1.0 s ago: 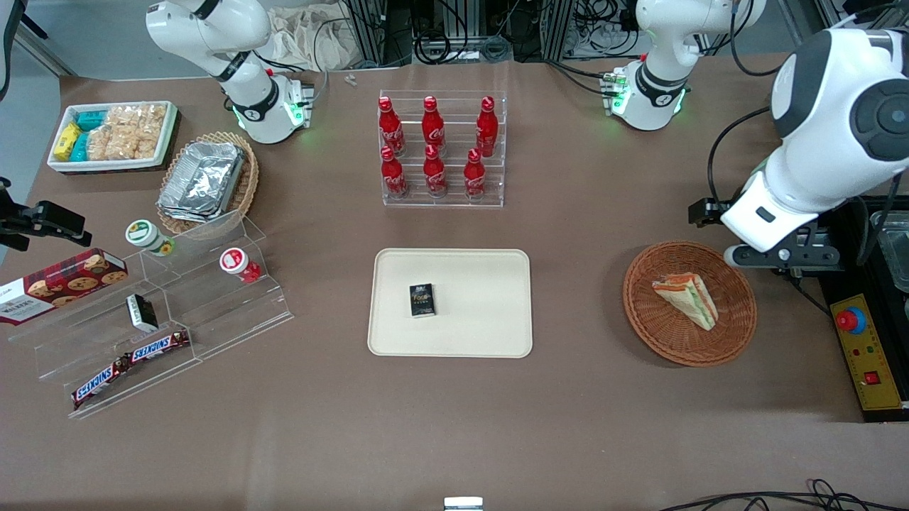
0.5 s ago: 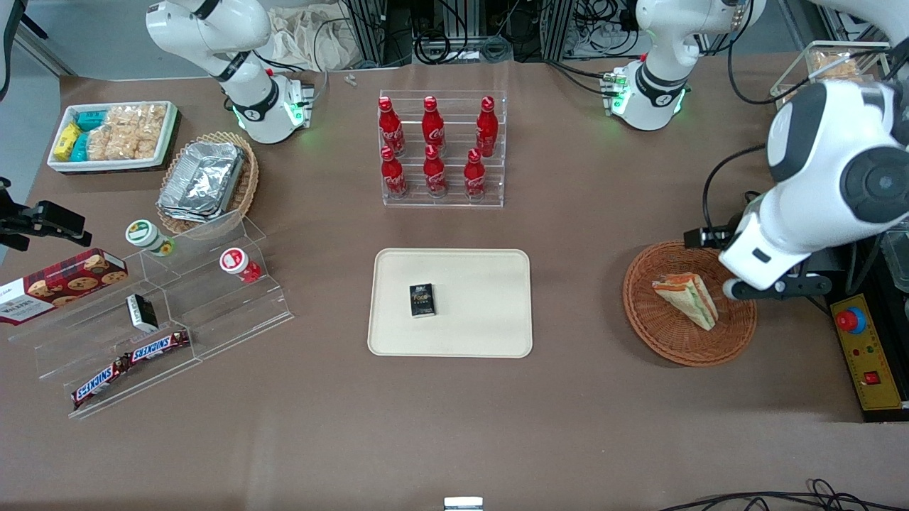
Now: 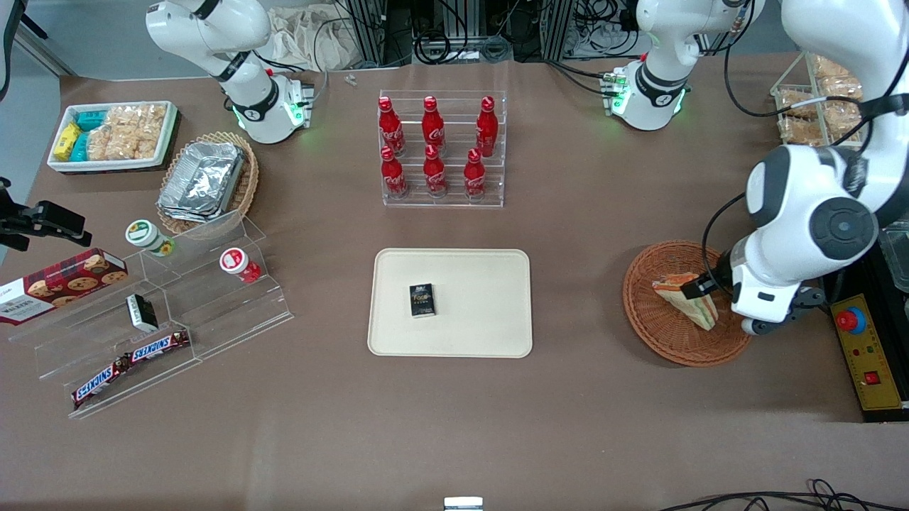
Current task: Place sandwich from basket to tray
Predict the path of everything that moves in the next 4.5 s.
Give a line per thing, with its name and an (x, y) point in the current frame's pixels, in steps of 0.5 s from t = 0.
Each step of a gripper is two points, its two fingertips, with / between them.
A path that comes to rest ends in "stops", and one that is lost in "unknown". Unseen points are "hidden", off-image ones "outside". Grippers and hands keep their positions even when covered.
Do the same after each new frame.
wrapped triangular sandwich: (687, 298) (687, 298) (687, 298) (687, 301) (635, 288) hidden hidden hidden hidden (506, 315)
right gripper: (717, 297)/(730, 308) (709, 295)/(700, 309) (700, 294)/(689, 308) (697, 296)/(685, 310) (643, 284)/(631, 297) (551, 299)/(536, 304) (515, 314)/(498, 316) (522, 315)/(501, 317) (600, 299)/(577, 300) (702, 277)/(679, 277)

